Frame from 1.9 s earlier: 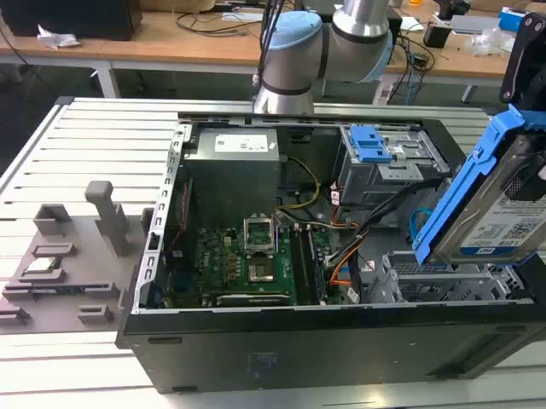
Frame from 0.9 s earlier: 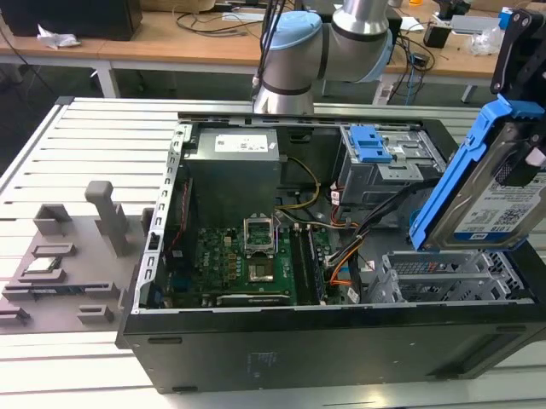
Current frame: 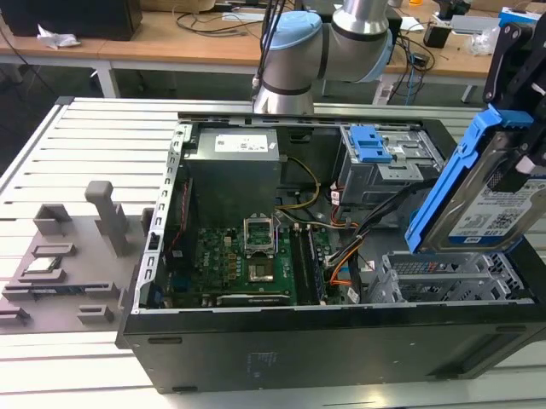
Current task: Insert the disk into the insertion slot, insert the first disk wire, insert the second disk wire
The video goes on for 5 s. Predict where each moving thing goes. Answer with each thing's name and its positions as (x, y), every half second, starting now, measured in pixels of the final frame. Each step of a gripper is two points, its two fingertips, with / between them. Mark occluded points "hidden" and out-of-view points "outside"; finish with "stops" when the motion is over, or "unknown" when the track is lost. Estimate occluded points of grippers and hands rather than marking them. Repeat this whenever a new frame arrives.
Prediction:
hard disk in blue caddy: (496, 187) (493, 191) (489, 195) (485, 201) (482, 205) (480, 208) (479, 211) (476, 214) (474, 216) (471, 219) (468, 221)
black two-finger gripper: (504, 187)/(500, 176) (502, 190)/(497, 179) (498, 194)/(493, 183) (492, 201)/(488, 190) (489, 205)/(485, 194) (487, 209)/(482, 198) (485, 211)/(480, 200) (482, 214)/(478, 203) (479, 216)/(475, 205) (476, 219)/(472, 208) (473, 221)/(469, 210)

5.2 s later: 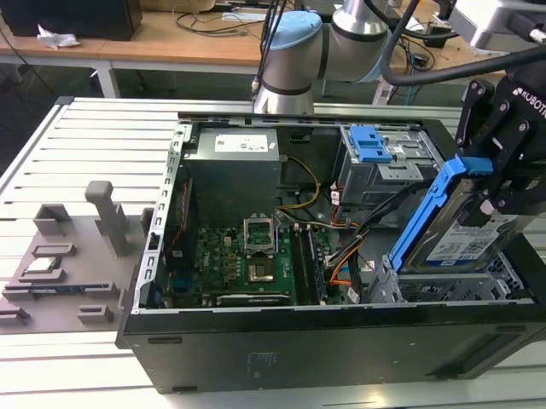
hard disk in blue caddy: (467, 222) (463, 229) (460, 234) (450, 249) (428, 282) (424, 288) stops
black two-finger gripper: (472, 222)/(468, 211) (466, 230)/(463, 219) (463, 234)/(460, 223) (462, 236)/(455, 220) (462, 239)/(448, 210) (458, 235)/(446, 212) (455, 230)/(445, 216) (460, 228)/(453, 219) (469, 226)/(463, 218) (468, 215)/(463, 208) (466, 213)/(461, 205)

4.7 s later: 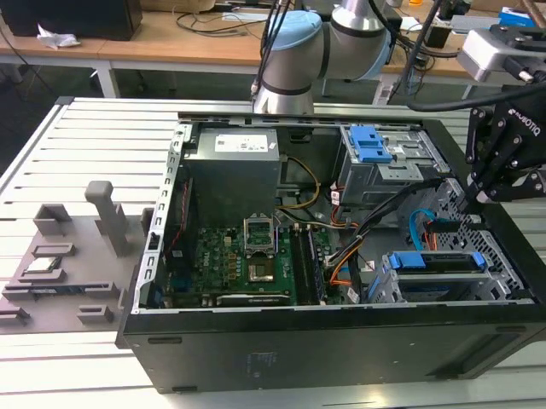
black two-finger gripper: (467, 211)/(462, 204) (465, 214)/(459, 207) (462, 217)/(457, 209) (459, 220)/(454, 212) (456, 223)/(451, 215) (455, 225)/(450, 216) (455, 228)/(448, 217) (454, 230)/(447, 219) stops

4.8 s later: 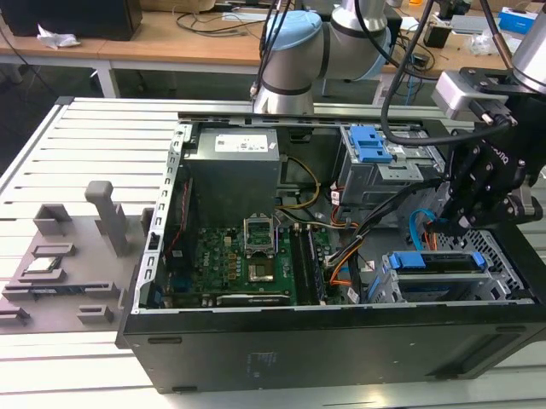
red, orange and black power cable: (435, 233) (435, 234) (436, 235) (440, 238) (442, 239) stops
black two-finger gripper: (452, 233)/(444, 221) (450, 231)/(446, 223) (451, 234)/(448, 228) (455, 245)/(453, 239) (459, 252)/(457, 246) (462, 255)/(459, 249) (461, 256)/(458, 250) stops

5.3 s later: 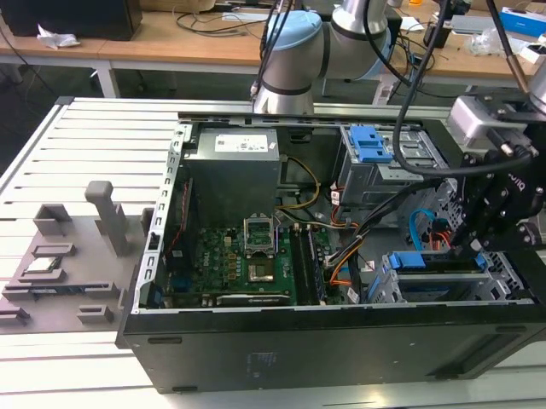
black two-finger gripper: (462, 258)/(456, 245) (470, 241)/(464, 230) (475, 231)/(469, 221) (478, 228)/(472, 217) (479, 229)/(470, 214) (480, 230)/(468, 212) (479, 229)/(467, 211) (477, 228)/(465, 210) (469, 230)/(458, 213) (458, 232)/(449, 216) (448, 233)/(440, 220)

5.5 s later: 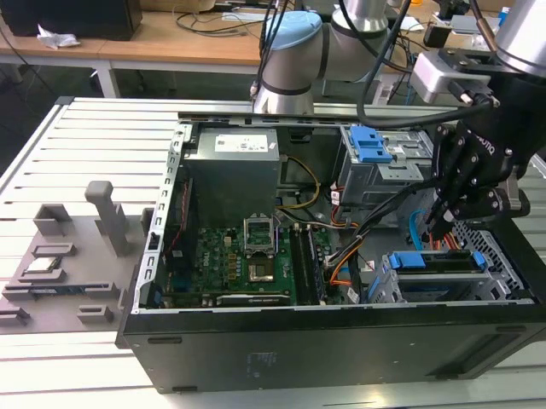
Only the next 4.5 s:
black two-finger gripper: (438, 235)/(432, 224) (437, 239)/(432, 229) (436, 242)/(432, 234) (437, 246)/(433, 240) (441, 251)/(437, 245) (442, 254)/(437, 248) stops

